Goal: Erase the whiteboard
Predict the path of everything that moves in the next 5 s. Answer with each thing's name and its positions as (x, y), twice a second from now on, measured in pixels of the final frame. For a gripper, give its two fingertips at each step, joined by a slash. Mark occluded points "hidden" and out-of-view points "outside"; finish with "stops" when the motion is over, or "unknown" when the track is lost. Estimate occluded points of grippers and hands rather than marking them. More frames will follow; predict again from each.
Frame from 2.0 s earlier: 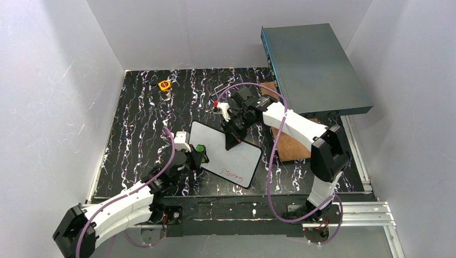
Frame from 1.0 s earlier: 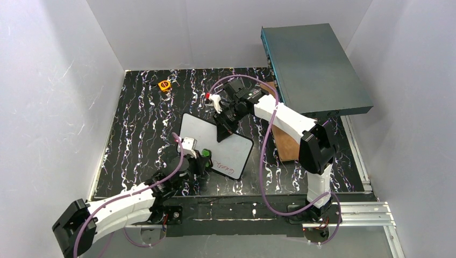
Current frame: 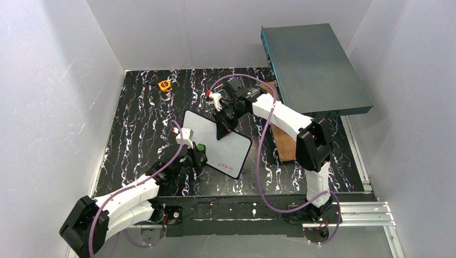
black-framed whiteboard: (215, 144) (215, 147) (214, 144) (215, 143) (216, 143) (217, 143) (214, 136) (217, 140) (213, 138) (215, 139) (213, 135)
green bone-shaped eraser: (201, 153) (219, 172) (202, 163) (203, 163) (206, 164) (208, 164) (201, 157) (214, 164) (201, 156) (206, 159) (205, 160)
robot's left gripper: (201, 152)/(202, 152) (218, 171)/(219, 172) (200, 161)/(202, 161) (215, 168)/(217, 168) (200, 159)/(202, 159) (213, 167)/(215, 167) (198, 153)/(200, 153) (215, 164)/(217, 164) (196, 152)/(197, 152) (216, 164)/(218, 165) (198, 155)/(200, 155)

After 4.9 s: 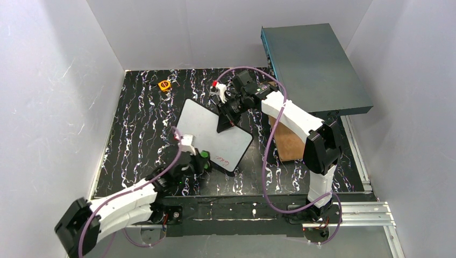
green bone-shaped eraser: (205, 160) (204, 159) (209, 160) (202, 156) (221, 170) (216, 162) (221, 164) (212, 155) (224, 165) (218, 159) (221, 162)
robot's left gripper: (204, 158)/(206, 159) (207, 159)/(208, 160) (200, 153)/(201, 153) (206, 158)/(207, 159) (218, 167)/(219, 168) (210, 156)/(212, 157) (221, 163)/(222, 164) (212, 154)/(214, 155) (228, 167)/(230, 168) (210, 154)/(212, 154) (230, 169)/(232, 170)

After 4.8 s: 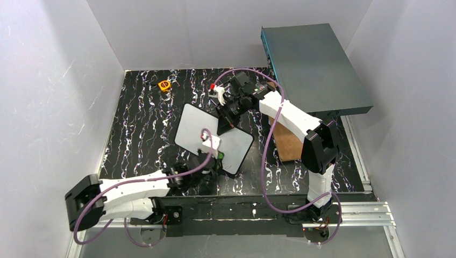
green bone-shaped eraser: (219, 160) (222, 165) (225, 170) (225, 172) (214, 163) (221, 171) (209, 162) (219, 169) (216, 166) (204, 154) (201, 136)
robot's left gripper: (217, 159)/(219, 160) (224, 166)/(226, 167) (208, 156)/(210, 156) (223, 170)/(225, 171) (207, 156)/(209, 157) (229, 176)/(231, 178) (201, 155)/(203, 155) (225, 174)/(227, 175) (209, 157)/(211, 158) (203, 155)/(205, 156) (190, 122)/(192, 122)

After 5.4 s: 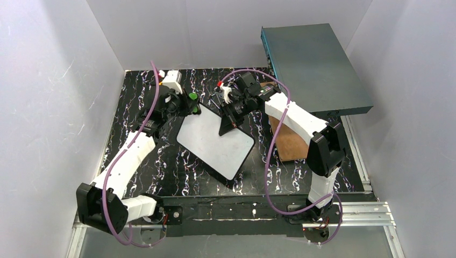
black-framed whiteboard: (215, 141) (218, 144) (219, 143) (221, 143) (219, 138) (222, 134) (223, 133) (224, 133) (225, 134) (226, 133) (227, 130)
green bone-shaped eraser: (194, 103) (203, 122) (203, 129) (216, 140) (232, 154) (243, 149) (218, 141) (201, 130) (219, 135) (229, 149) (244, 149)
robot's left gripper: (195, 103)/(197, 103) (210, 136)/(212, 136) (195, 113)/(197, 113) (225, 155)/(226, 156) (232, 147)/(234, 148) (245, 151)/(246, 152) (198, 140)/(200, 140) (201, 124)/(203, 124) (216, 133)/(217, 134) (237, 150)/(239, 151) (243, 142)/(244, 143)
robot's right gripper: (220, 134)/(220, 134) (222, 137)/(222, 137) (223, 134)/(223, 134) (224, 137)/(224, 137) (225, 131)/(225, 131) (227, 129)/(227, 128) (227, 127)/(227, 127) (230, 128)/(230, 128) (230, 128)/(230, 128) (231, 127)/(231, 127) (232, 124)/(232, 124)

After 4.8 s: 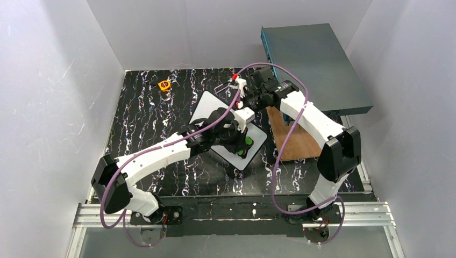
black-framed whiteboard: (227, 130) (227, 130) (229, 131) (234, 135) (238, 137) (239, 141) (236, 147) (236, 151) (237, 153) (238, 162) (241, 165)
green bone-shaped eraser: (245, 146) (241, 155) (226, 162) (199, 166) (198, 171) stops
robot's left gripper: (245, 145)/(246, 146) (240, 141)/(242, 142) (218, 163)/(220, 164) (198, 165)/(201, 165) (193, 168)/(203, 167) (193, 166)/(209, 166) (196, 164)/(213, 167) (194, 160)/(212, 164) (189, 140)/(204, 156) (202, 146)/(213, 163) (214, 148)/(220, 164)
robot's right gripper: (232, 126)/(232, 126) (233, 123)/(233, 123) (234, 126)/(234, 126) (241, 130)/(241, 130) (244, 134)/(244, 134) (244, 138)/(244, 138) (239, 145)/(239, 145) (239, 144)/(239, 143) (242, 150)/(242, 150) (248, 157)/(248, 157) (248, 159)/(248, 159)

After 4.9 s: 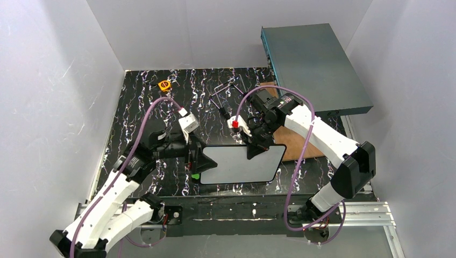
black-framed whiteboard: (241, 164) (242, 167) (232, 163) (222, 158) (214, 145) (220, 100) (227, 83) (229, 76) stops
robot's left gripper: (209, 147)/(218, 164) (217, 150)/(221, 164) (218, 158)/(221, 167) (218, 164)/(218, 165) (205, 160)/(206, 161) (204, 118)/(205, 118) (207, 80)/(208, 80) (215, 72)/(216, 72) (217, 64)/(218, 63) (214, 70)/(215, 70) (214, 68)/(215, 68)
robot's right gripper: (248, 157)/(248, 157) (249, 161)/(249, 161) (248, 161)/(248, 161) (247, 162)/(246, 159) (243, 130)/(241, 117) (260, 139)/(257, 124) (265, 138)/(264, 124) stops

